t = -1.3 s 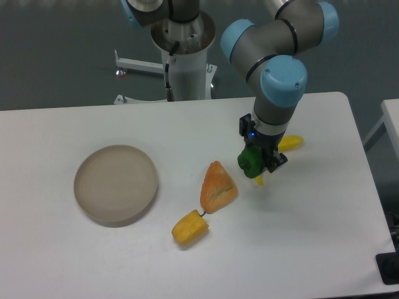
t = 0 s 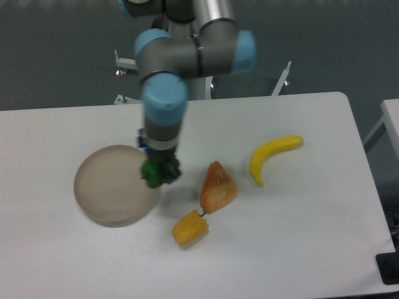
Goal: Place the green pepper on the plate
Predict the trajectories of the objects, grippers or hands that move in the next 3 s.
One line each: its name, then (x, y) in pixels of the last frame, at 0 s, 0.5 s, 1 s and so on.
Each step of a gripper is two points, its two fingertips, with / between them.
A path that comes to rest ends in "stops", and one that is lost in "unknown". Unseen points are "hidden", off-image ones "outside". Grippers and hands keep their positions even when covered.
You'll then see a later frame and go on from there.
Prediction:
green pepper: (157, 172) (130, 174) (109, 176) stops
gripper: (180, 175)/(173, 165) (113, 175)/(105, 162) (118, 188)/(101, 162) (155, 193)/(134, 168) (218, 188)/(196, 162) (257, 178)/(237, 152) (272, 167)/(253, 140)

